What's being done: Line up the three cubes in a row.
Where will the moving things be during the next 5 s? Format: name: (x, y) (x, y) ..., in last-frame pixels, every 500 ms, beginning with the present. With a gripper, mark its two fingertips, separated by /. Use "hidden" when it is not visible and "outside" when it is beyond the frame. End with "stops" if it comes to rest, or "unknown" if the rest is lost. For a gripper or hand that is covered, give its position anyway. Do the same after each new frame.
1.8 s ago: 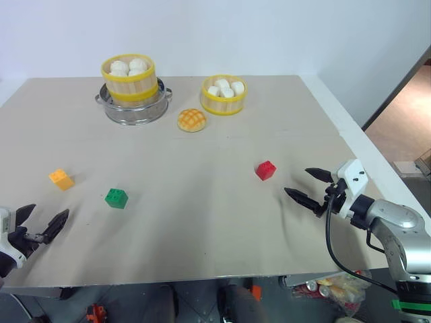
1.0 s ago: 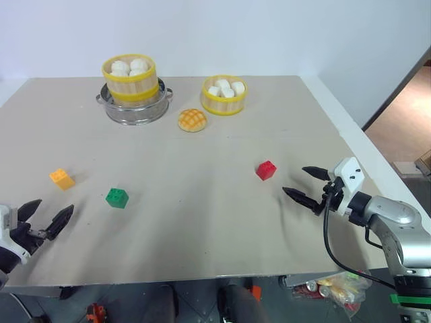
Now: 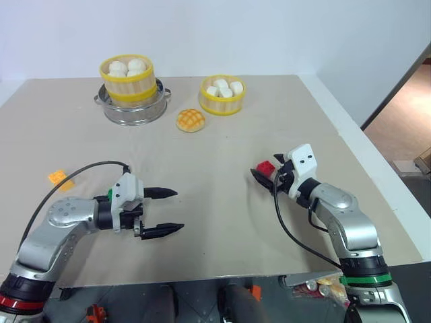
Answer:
red cube: (265, 170) (265, 170) (236, 156) (220, 178) (214, 196) stops
green cube: (116, 199) (116, 199) (111, 200) hidden hidden hidden hidden (116, 200) (150, 200) (181, 196) (183, 197)
yellow cube: (61, 180) (61, 180) (55, 183) (53, 184) stops
left gripper: (178, 193)/(185, 225) (182, 193)/(190, 225) (171, 185)/(184, 215) (158, 187)/(175, 213) (150, 188)/(170, 212) (145, 182)/(166, 205) (132, 188)/(152, 202) (118, 194)/(138, 200) (150, 196)/(163, 205) (183, 192)/(191, 205) (185, 192)/(193, 206)
right gripper: (273, 155)/(251, 169) (267, 164)/(249, 173) (237, 148)/(226, 161) (219, 170)/(214, 186) (209, 186)/(210, 208) (211, 178)/(215, 207) (215, 170)/(217, 201) (220, 162)/(219, 195) (221, 158)/(219, 191) stops

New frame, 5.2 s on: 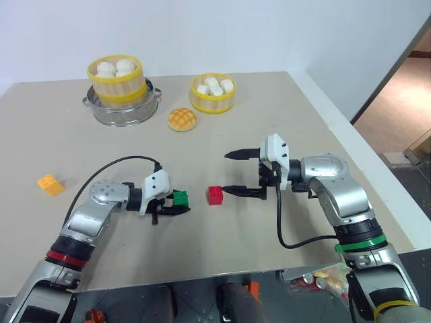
yellow cube: (51, 185) (51, 185) (51, 185) (51, 185) (53, 184) (55, 183) (54, 182) (52, 181) (49, 180) (137, 185) (149, 200)
left gripper: (183, 194)/(191, 209) (181, 185)/(188, 206) (179, 175)/(185, 202) (157, 160)/(169, 186) (90, 163)/(113, 172) (23, 165)/(57, 159) (24, 170)/(54, 163) (33, 174)/(56, 169) (42, 178)/(58, 176) (136, 182)/(145, 191) (151, 194)/(155, 209)
right gripper: (224, 156)/(221, 188) (227, 155)/(222, 187) (228, 154)/(224, 186) (230, 150)/(225, 181) (231, 152)/(226, 183) (231, 154)/(227, 185) (229, 150)/(225, 182) (226, 144)/(222, 177) (223, 138)/(220, 172) (227, 139)/(223, 173) (235, 142)/(230, 175)

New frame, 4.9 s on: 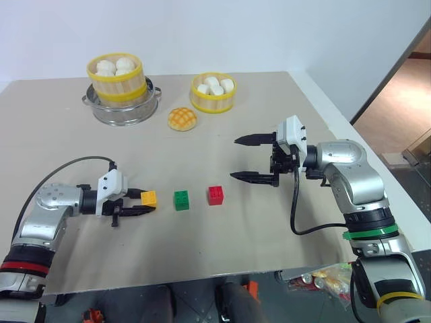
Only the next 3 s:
left gripper: (152, 194)/(156, 209) (151, 195)/(155, 211) (150, 196)/(154, 212) (155, 198)/(158, 214) (149, 196)/(152, 211) (152, 191)/(152, 216) (153, 189)/(152, 218)

